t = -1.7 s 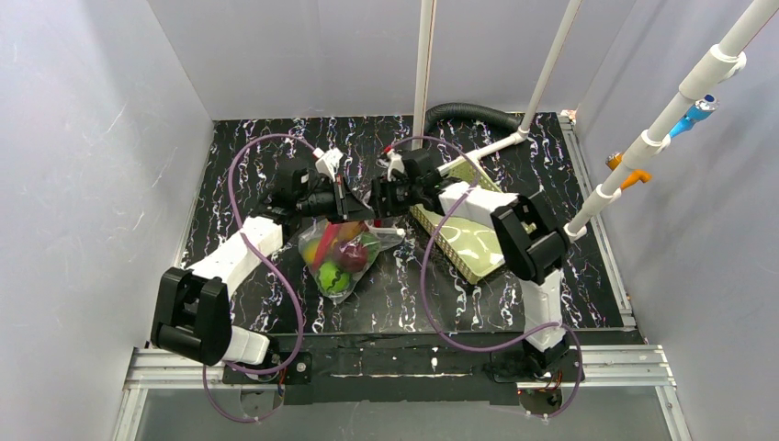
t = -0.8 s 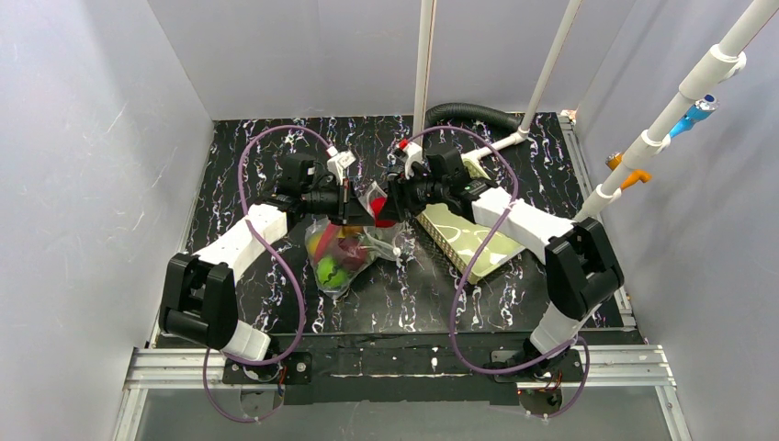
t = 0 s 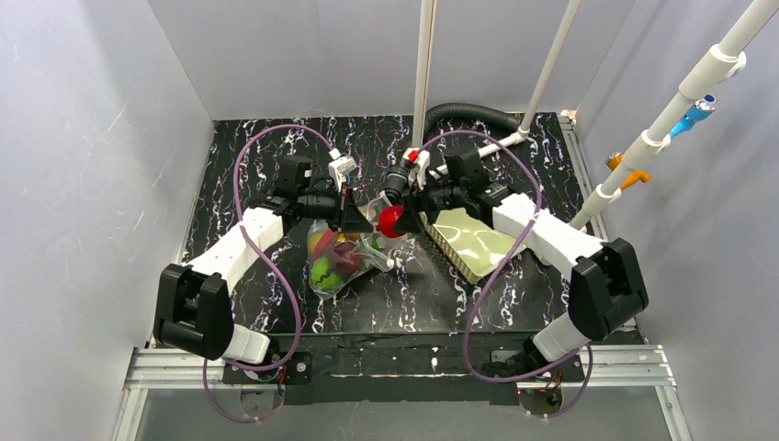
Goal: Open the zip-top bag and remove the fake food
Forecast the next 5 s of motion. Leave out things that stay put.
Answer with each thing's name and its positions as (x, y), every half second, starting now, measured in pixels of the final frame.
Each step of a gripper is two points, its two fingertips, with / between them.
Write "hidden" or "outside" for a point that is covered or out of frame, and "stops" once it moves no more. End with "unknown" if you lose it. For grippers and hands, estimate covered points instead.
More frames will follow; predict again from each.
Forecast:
clear zip-top bag: (352, 249) (353, 249) (354, 249) (354, 249) (354, 249) (355, 249) (358, 251) (360, 256) (362, 260) stops
bright red round fruit: (392, 222) (422, 210) (443, 202) (449, 201) (452, 201) (463, 216) (484, 218) (485, 209) stops
orange-brown oval food: (349, 236) (349, 236) (349, 236) (349, 236) (349, 236) (351, 237) (357, 241) (370, 242) (382, 242) stops
red chili pepper: (323, 242) (323, 242) (323, 242) (323, 242) (323, 242) (323, 242) (326, 242) (338, 240) (350, 238) stops
dark green vegetable: (374, 242) (375, 244) (375, 245) (375, 245) (375, 245) (376, 247) (378, 253) (379, 261) stops
robot's left gripper: (373, 228)/(373, 228) (373, 229)/(373, 229) (374, 229)/(374, 229) (374, 229)/(374, 229) (374, 229)/(374, 229) (375, 230)/(375, 230) (381, 236)/(381, 236) (383, 248)/(383, 248) (380, 252)/(380, 252) (379, 253)/(379, 253) (374, 257)/(374, 257)
robot's right gripper: (392, 227)/(402, 211) (423, 213)/(434, 196) (441, 207)/(454, 191) (448, 207)/(461, 191) (451, 206)/(465, 191) (450, 217)/(470, 200) (447, 217)/(465, 194) (435, 246)/(436, 216) (404, 273)/(400, 248) (387, 263)/(390, 249) (376, 270)/(385, 254)

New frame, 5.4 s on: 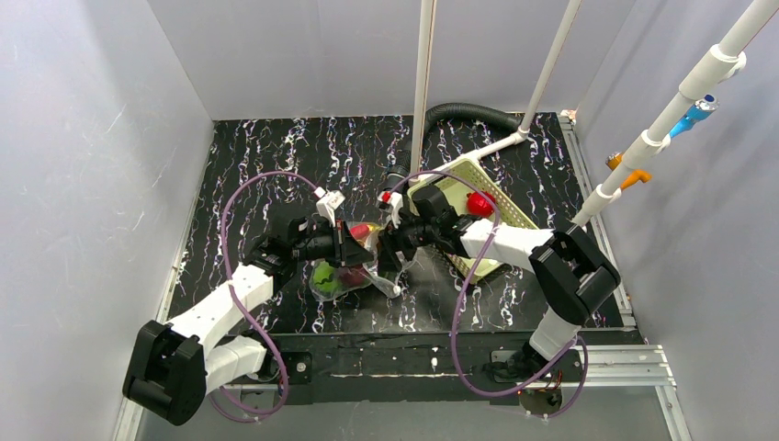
orange-brown oval food: (376, 240) (371, 240) hidden hidden hidden (380, 252) hidden hidden hidden (352, 228) (354, 228)
red chili pepper: (351, 238) (348, 237) (344, 237) (340, 238) (338, 239) (337, 241) (335, 240) (332, 238) (327, 238) (322, 238) (320, 238)
yellow banana: hidden (349, 242) (347, 242) (343, 241) (341, 242) (339, 242) (337, 242) (333, 242) (330, 242) stops
dark green vegetable: (375, 264) (366, 259) (360, 257) (356, 254) (354, 253) (354, 251) (356, 247) (353, 243) (349, 242) stops
robot's left gripper: (373, 257)/(373, 257) (368, 257)/(371, 258) (337, 247)/(356, 253) (333, 257)/(351, 258) (335, 259)/(345, 260) (327, 260)/(342, 261) (327, 256)/(344, 257) stops
robot's right gripper: (373, 268)/(383, 252) (367, 265)/(381, 251) (365, 263)/(380, 250) (362, 265)/(378, 250) (357, 267)/(375, 249) (365, 257)/(383, 239) (367, 254)/(383, 242) (366, 252)/(382, 242) (364, 249)/(380, 240) (355, 240)/(372, 233) (361, 239)/(368, 236)

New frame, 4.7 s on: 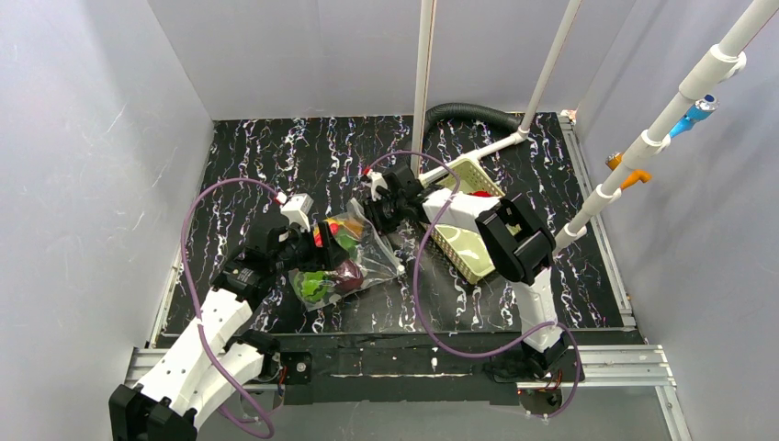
orange-brown oval food: (352, 228) (354, 229) (355, 229) (355, 229) (356, 231) (359, 236) (361, 242) (370, 241) (382, 236) (400, 225) (442, 205)
red chili pepper: (321, 238) (320, 238) (318, 240) (318, 242) (318, 245) (320, 249) stops
robot's left gripper: (327, 251)/(347, 254) (327, 252)/(348, 255) (331, 244)/(356, 246) (317, 207)/(328, 205) (333, 217)/(342, 216) (345, 224)/(353, 223) (347, 227)/(355, 225) (326, 202)/(344, 200) (293, 209)/(324, 214) (300, 230)/(329, 237) (305, 232)/(333, 240)
robot's right gripper: (362, 238)/(367, 236) (368, 237)/(368, 237) (370, 232)/(374, 230) (362, 228)/(368, 225) (356, 229)/(367, 225) (356, 239)/(369, 233) (356, 241)/(368, 235) (367, 238)/(378, 232) (380, 241)/(389, 231) (408, 222)/(415, 208) (446, 206)/(456, 195)

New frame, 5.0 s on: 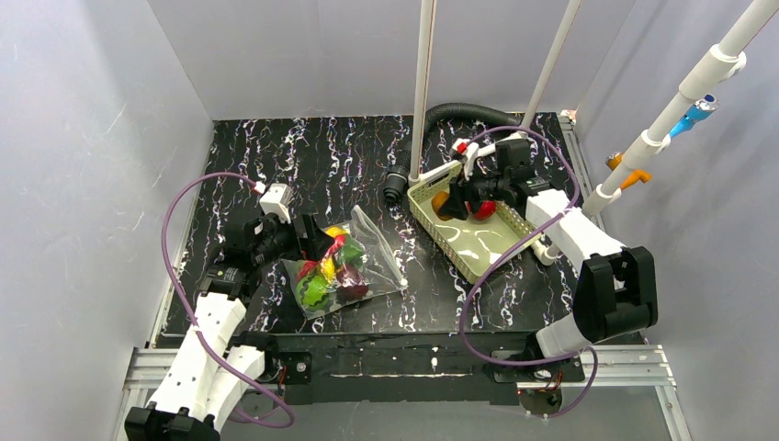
orange-brown oval food: (443, 205) (458, 198) (459, 200) (459, 203) (459, 213) stops
robot's left gripper: (304, 232)/(332, 240) (306, 232)/(334, 240) (306, 233)/(334, 240) (307, 233)/(335, 240) (308, 233)/(335, 240) (308, 232)/(335, 240) (308, 232)/(336, 239) (308, 232)/(336, 239) (313, 233)/(338, 236) (350, 229)/(385, 223) (361, 232)/(387, 229)
robot's right gripper: (437, 211)/(445, 199) (453, 202)/(464, 191) (454, 205)/(465, 195) (453, 207)/(465, 196) (452, 210)/(466, 197) (451, 210)/(466, 196) (449, 212)/(463, 198) (446, 213)/(457, 197) (426, 232)/(431, 214) (411, 237)/(419, 220) (427, 218)/(437, 203)

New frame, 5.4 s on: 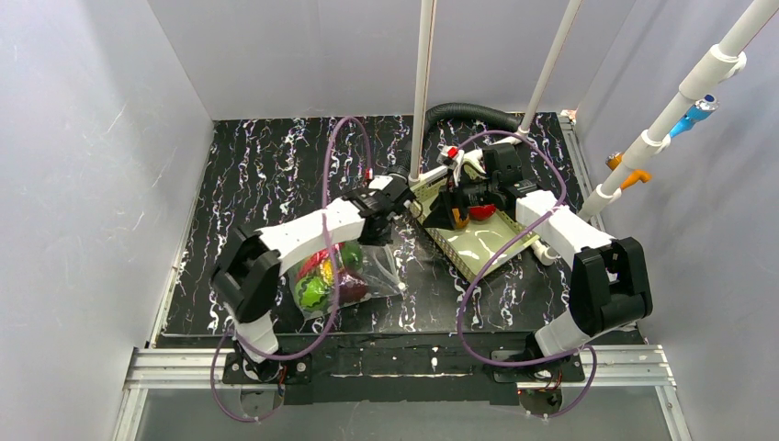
clear zip-top bag: (344, 270) (350, 269) (354, 268) (359, 265) (364, 263) (369, 262) (367, 261) (366, 261) (365, 261) (363, 261) (359, 262)
dark purple fruit: (351, 287) (352, 284) (354, 280) (361, 277) (367, 274) stops
green toy watermelon: (313, 292) (314, 288) (318, 284) (326, 281) (335, 278) (340, 277) (338, 277) (337, 278) (336, 278) (333, 278) (329, 278)
red chili pepper: (319, 258) (328, 257) (338, 256) (347, 253) (357, 250) (359, 249) (358, 249) (356, 249) stops
yellow banana: (327, 261) (334, 262) (339, 262) (347, 257) (354, 252) (358, 250) (356, 249) (355, 249) stops
dark green vegetable: (351, 256) (358, 255) (366, 255) (373, 256) (381, 258) (386, 256) (384, 254) (383, 252) (381, 250) (380, 250) hidden
robot's left gripper: (374, 241)/(374, 241) (385, 230)/(385, 230) (388, 232)/(388, 232) (390, 230)/(390, 230) (395, 222)/(395, 222) (395, 217)/(395, 217) (390, 213)/(390, 213) (388, 212)/(388, 212) (387, 214)/(387, 214) (382, 212)/(382, 212) (377, 227)/(377, 227)
robot's right gripper: (423, 222)/(430, 207) (423, 226)/(426, 210) (421, 235)/(421, 217) (409, 250)/(408, 234) (393, 249)/(397, 236) (379, 249)/(387, 239) (373, 249)/(381, 245) (370, 248)/(380, 245) (368, 251)/(377, 251) (365, 254)/(375, 250) (364, 271)/(375, 262)

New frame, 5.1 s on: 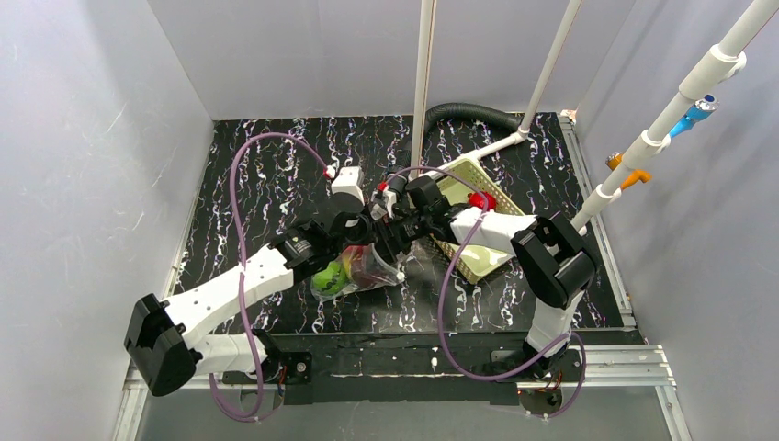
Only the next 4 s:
dark purple fruit: (366, 270) (363, 276) (359, 276) (361, 275) (368, 272) (371, 270) (376, 254) (390, 254) (395, 250)
yellow banana: (349, 251) (352, 241) (347, 236) (348, 234) stops
robot's left gripper: (379, 223)/(379, 223) (352, 242)/(372, 244) (357, 253)/(359, 254) (349, 273)/(349, 273) (346, 280)/(346, 280) (345, 277)/(345, 277) (331, 270)/(351, 272) (329, 263)/(359, 268) (330, 262)/(359, 267)
robot's right gripper: (365, 268)/(375, 259) (363, 279)/(373, 267) (360, 282)/(371, 271) (358, 279)/(370, 267) (353, 278)/(366, 266) (354, 280)/(366, 267) (364, 258)/(373, 244) (378, 261)/(384, 248) (388, 257)/(394, 242)

